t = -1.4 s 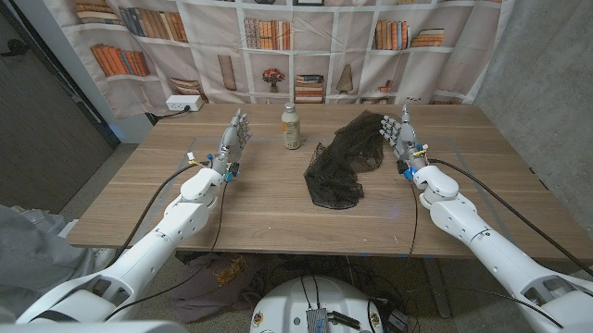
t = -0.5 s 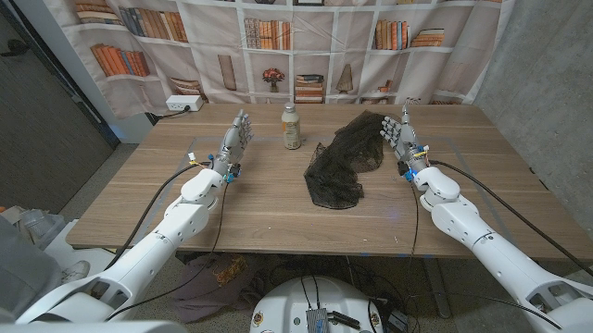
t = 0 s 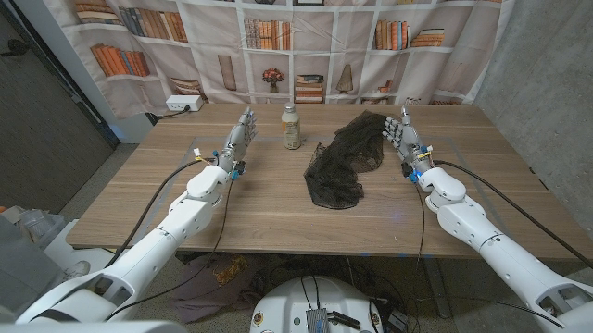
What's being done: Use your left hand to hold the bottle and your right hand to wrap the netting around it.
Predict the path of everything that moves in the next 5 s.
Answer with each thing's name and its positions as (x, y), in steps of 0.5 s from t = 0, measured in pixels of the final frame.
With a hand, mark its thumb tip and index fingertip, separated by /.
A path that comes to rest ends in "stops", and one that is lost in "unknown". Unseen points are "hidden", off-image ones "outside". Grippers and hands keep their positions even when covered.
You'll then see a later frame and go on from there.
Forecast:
left hand: (249, 107)/(253, 112) (255, 105)/(254, 106) (260, 102)/(255, 100) (266, 100)/(257, 94) (272, 105)/(260, 92) (279, 109)/(265, 92) (285, 111)/(274, 95) (291, 113)/(281, 99) (296, 115)/(287, 102) (299, 115)/(290, 104) (302, 116)/(293, 106)

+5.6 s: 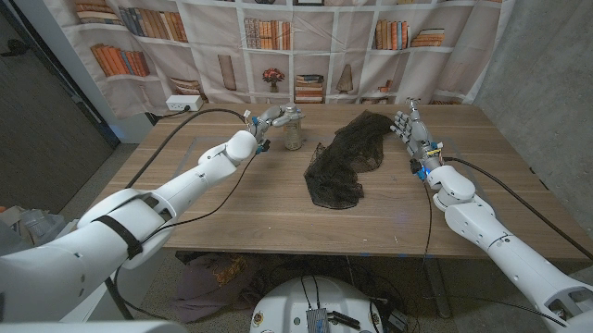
beige bottle: (292, 128) (289, 128) (286, 128) (284, 129) (283, 129) (282, 127) (281, 124) (275, 121) (269, 121) (261, 123) (253, 124)
left hand: (304, 116)/(296, 107) (303, 111)/(291, 105) (297, 109)/(285, 104) (292, 105)/(281, 102) (285, 100)/(276, 100) (277, 96)/(274, 99) (270, 92)/(272, 98) (258, 91)/(265, 96) (250, 92)/(258, 97) (240, 94)/(248, 98) (229, 96)/(239, 99)
right hand: (412, 100)/(398, 112) (414, 101)/(400, 112) (416, 101)/(401, 111) (416, 100)/(401, 111) (414, 100)/(400, 112) (412, 100)/(398, 112) (410, 100)/(397, 113) (409, 100)/(396, 114) (403, 103)/(392, 116) (393, 109)/(386, 119) (382, 113)/(379, 123)

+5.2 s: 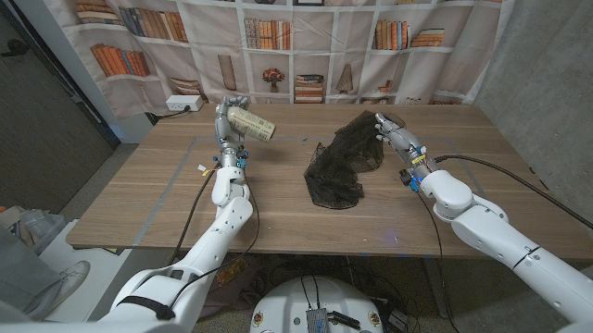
left hand: (225, 96)/(235, 99) (221, 96)/(232, 97) (216, 95)/(228, 95) (212, 97)/(225, 95) (210, 100)/(223, 98) stops
right hand: (377, 115)/(376, 125) (368, 124)/(372, 125) (359, 132)/(368, 126) (350, 140)/(362, 128) (344, 147)/(355, 133) (336, 152)/(351, 137) (330, 157)/(347, 141) (329, 158)/(348, 143) (329, 160)/(349, 145) (328, 161)/(347, 148) (327, 163)/(346, 152)

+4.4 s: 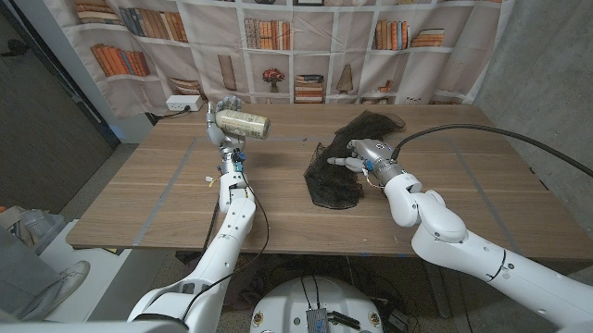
right hand: (328, 160)/(347, 147) (327, 163)/(346, 151) (326, 166)/(345, 154) (330, 164)/(345, 156) (334, 164)/(344, 156) (338, 164)/(342, 157) (342, 165)/(339, 157) (344, 164)/(337, 157) (343, 157)/(337, 150) (342, 145)/(337, 137) (342, 131)/(338, 123)

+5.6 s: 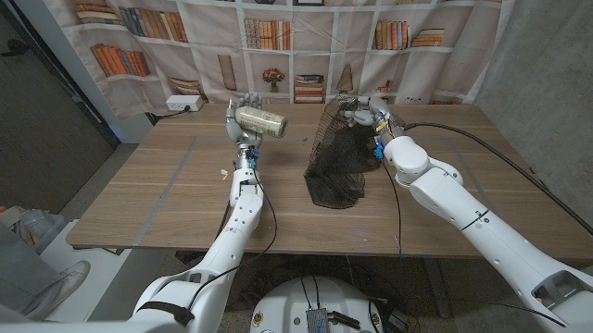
beige bottle: (259, 121) (273, 120) (283, 119) (288, 119) (292, 119) (296, 119) (299, 120) (304, 118) (310, 115) (315, 112) (318, 109)
black netting: (346, 152) (344, 147) (343, 143) (342, 139) (342, 134) (341, 130) (340, 126) (339, 125) (340, 127) stops
left hand: (231, 99)/(242, 98) (246, 97)/(257, 96) (257, 95)/(268, 94) (264, 94)/(274, 93) (269, 93)/(279, 93) (274, 93)/(283, 94) (279, 94)/(288, 95) (285, 92)/(293, 94) (291, 89)/(298, 91) (298, 85)/(303, 89) (298, 84)/(304, 86)
right hand: (345, 114)/(340, 105) (342, 99)/(336, 91) (340, 87)/(333, 79) (339, 75)/(332, 68) (338, 62)/(331, 55) (335, 45)/(328, 37) (332, 28)/(324, 19) (327, 25)/(318, 15) (320, 34)/(311, 23) (313, 42)/(303, 31) (303, 61)/(290, 51)

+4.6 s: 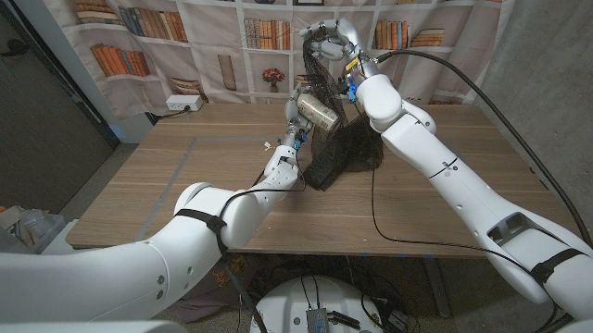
beige bottle: (317, 111) (318, 108) (319, 106) (321, 106) (322, 107) (322, 108) (322, 105) (324, 104) (326, 105) (328, 107) (333, 113)
left hand: (299, 84)/(304, 88) (298, 84)/(305, 85) (297, 83)/(305, 83) (296, 84)/(306, 84) (296, 85)/(306, 85) (293, 87)/(304, 85) (289, 84)/(300, 82) (288, 82)/(298, 80) (290, 82)/(302, 78) (295, 85)/(309, 79) (302, 90)/(316, 84)
right hand: (311, 44)/(301, 33) (300, 67)/(286, 57) (292, 86)/(277, 77) (292, 93)/(278, 85) (293, 96)/(278, 88) (288, 105)/(273, 97) (288, 113)/(272, 105) (288, 120)/(272, 112) (289, 122)/(273, 114) (287, 116)/(271, 108) (283, 102)/(267, 93)

